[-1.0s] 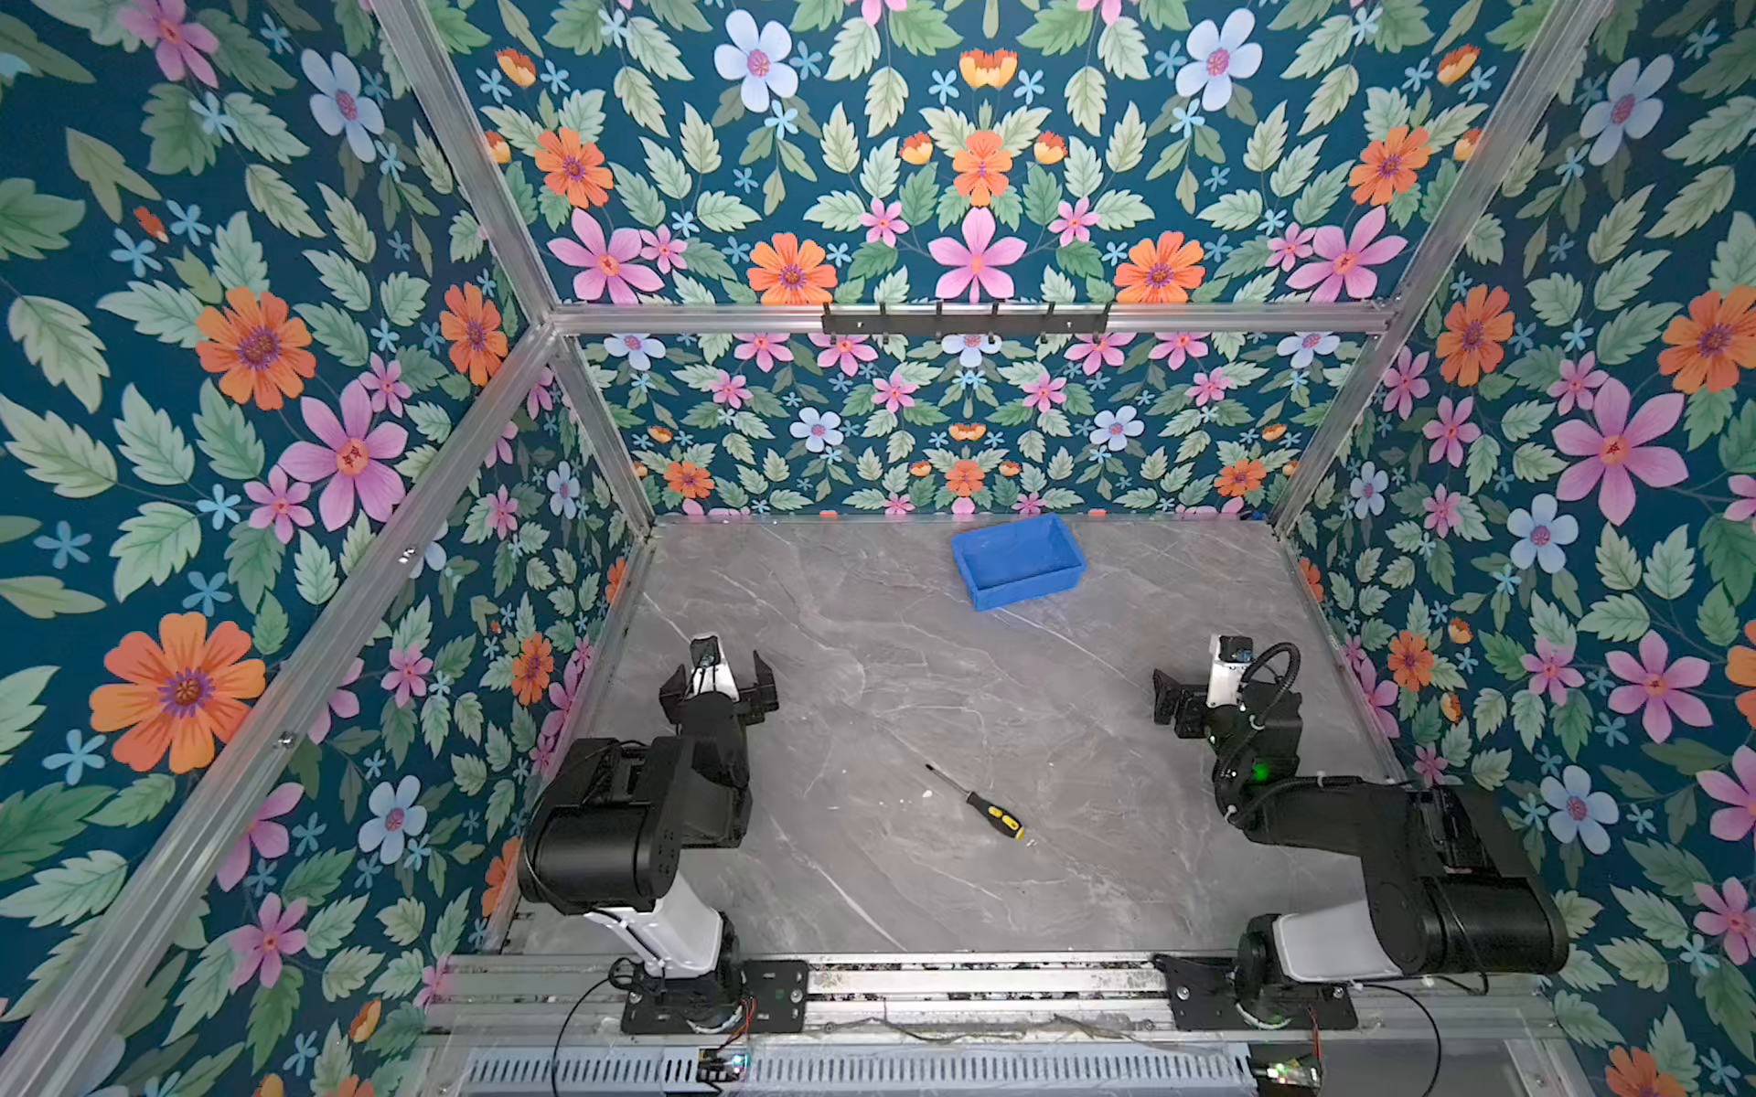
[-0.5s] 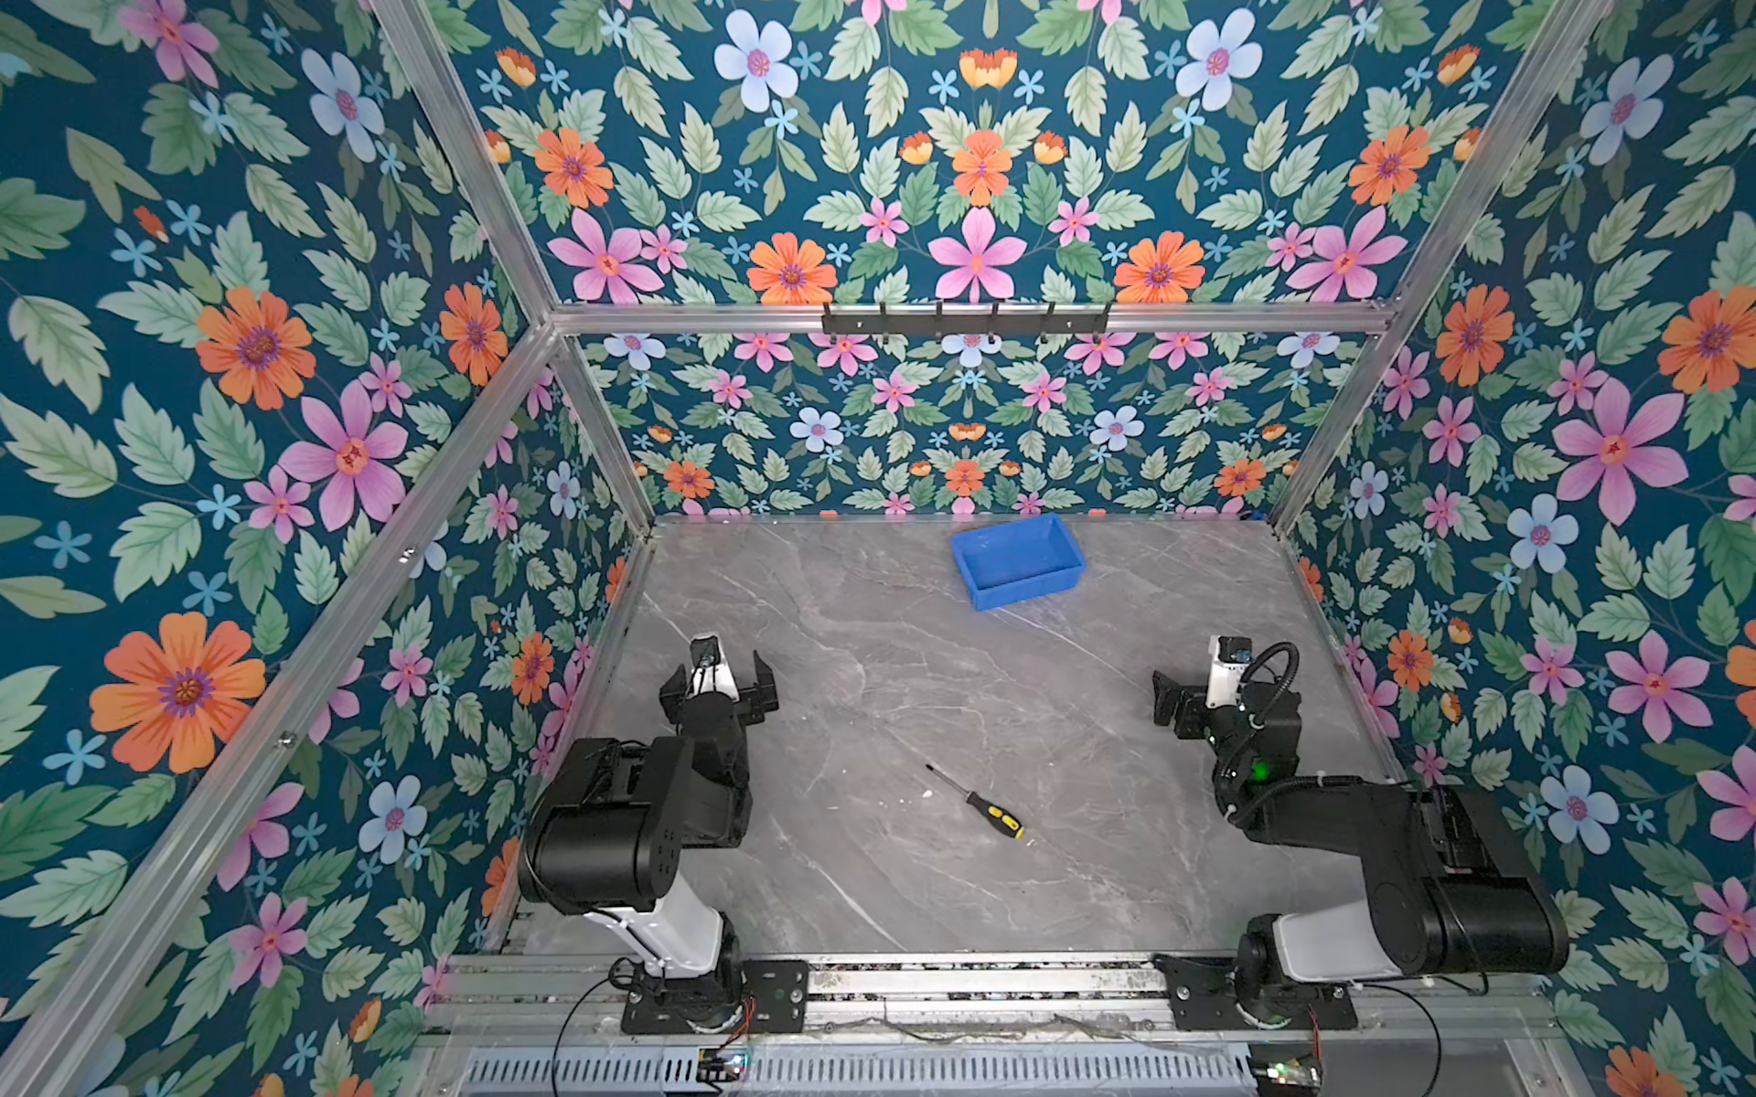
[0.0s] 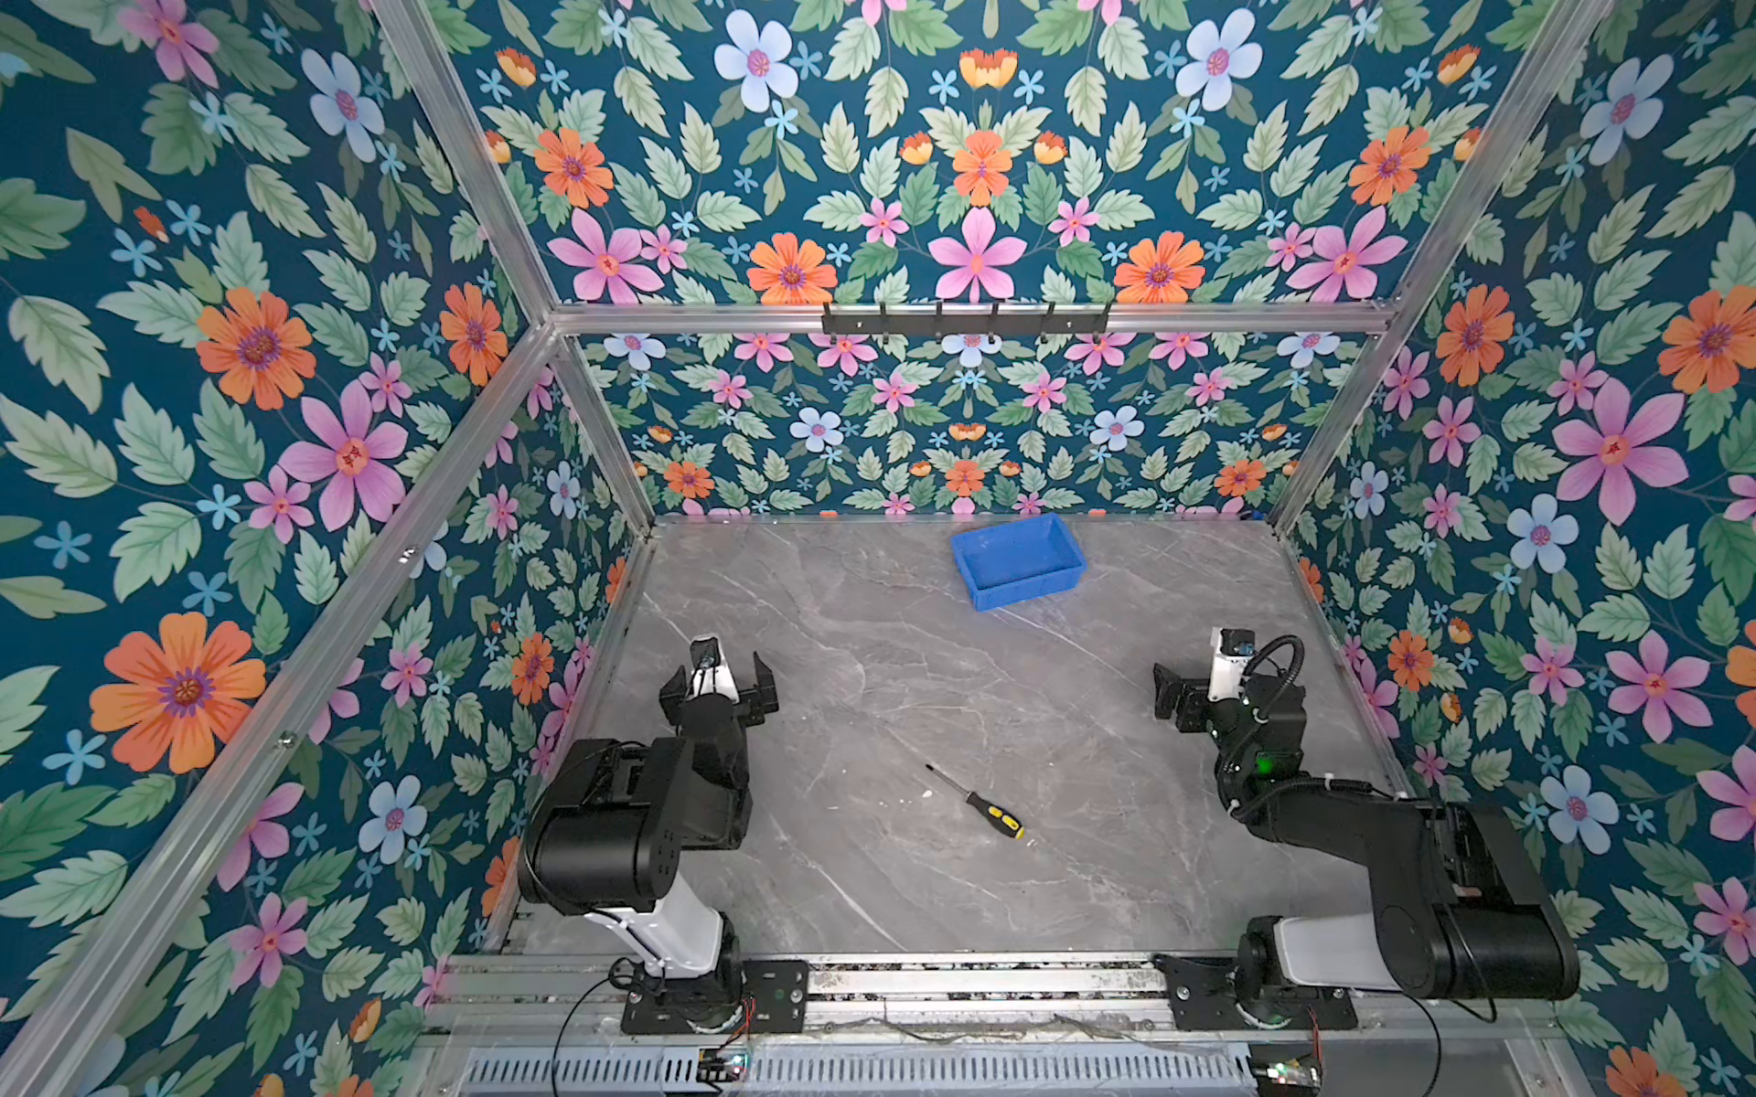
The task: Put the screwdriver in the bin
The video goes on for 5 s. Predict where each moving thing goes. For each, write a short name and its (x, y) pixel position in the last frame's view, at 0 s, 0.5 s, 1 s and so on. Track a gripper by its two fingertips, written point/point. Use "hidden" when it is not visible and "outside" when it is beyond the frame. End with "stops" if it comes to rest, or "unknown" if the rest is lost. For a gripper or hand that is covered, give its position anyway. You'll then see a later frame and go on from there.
black and yellow screwdriver: (982, 806) (982, 806) (982, 806) (982, 806) (982, 806) (984, 802) (1000, 775) hidden hidden hidden hidden
left gripper: (680, 664)/(757, 650) (700, 634)/(782, 631) (730, 636)/(812, 647) (732, 650)/(812, 661) (728, 664)/(808, 672) (727, 669)/(807, 679) (733, 660)/(812, 680) (777, 657)/(850, 695) (826, 661)/(889, 713) (851, 653)/(911, 705) (861, 653)/(922, 705)
right gripper: (1155, 713)/(1152, 664) (1144, 713)/(1133, 653) (1071, 775)/(1051, 720) (995, 822)/(1010, 781) (979, 827)/(999, 801) (984, 821)/(999, 804) (1000, 796)/(1013, 780) (1017, 748)/(1029, 732) (1021, 683)/(1032, 666) (1021, 636)/(1029, 620) (1026, 601)/(1032, 584)

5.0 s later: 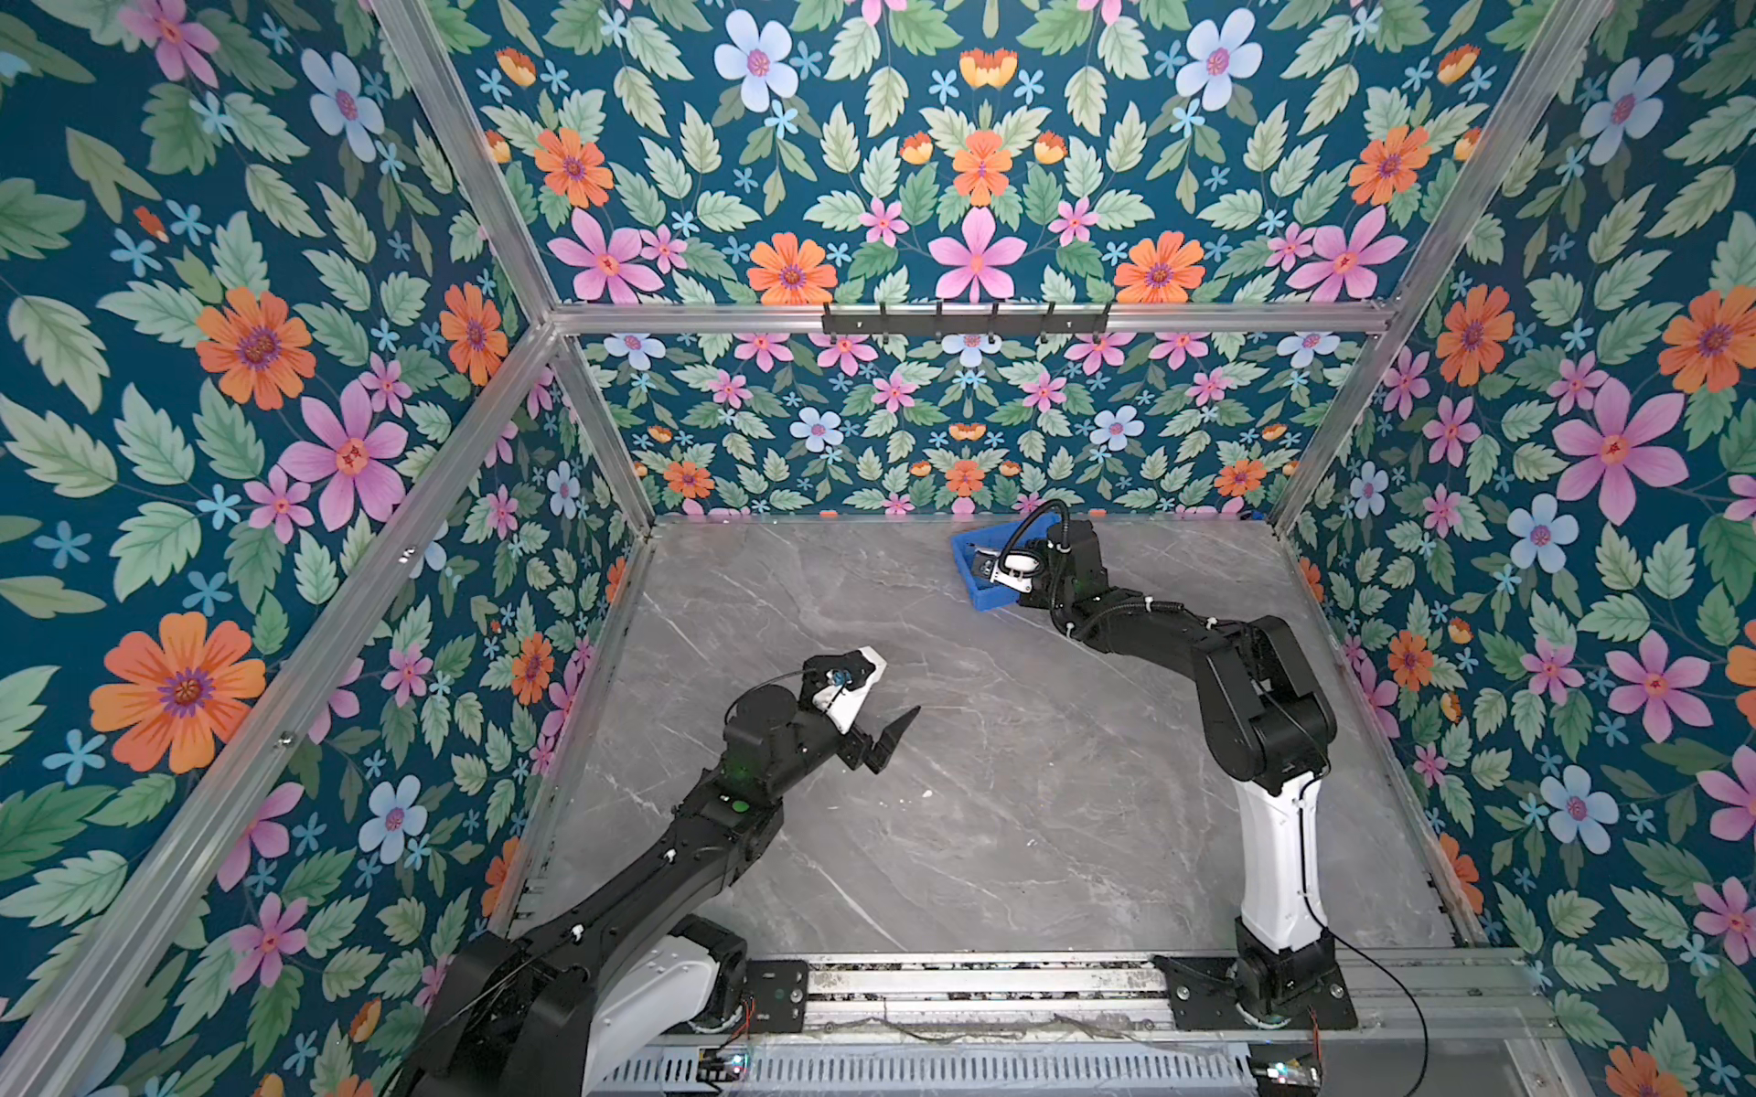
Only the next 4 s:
left gripper: (861, 653)/(922, 705) (861, 653)/(922, 705) (861, 653)/(921, 705) (852, 652)/(914, 702) (811, 647)/(881, 683) (743, 653)/(819, 666) (689, 666)/(768, 664) stops
right gripper: (1026, 601)/(1032, 584) (1026, 587)/(1029, 570) (1026, 583)/(1029, 560) (1026, 587)/(1029, 550) (1035, 604)/(1034, 560) (1089, 663)/(1075, 616) (1155, 702)/(1155, 647) (1155, 713)/(1152, 661) (1163, 719)/(1166, 669)

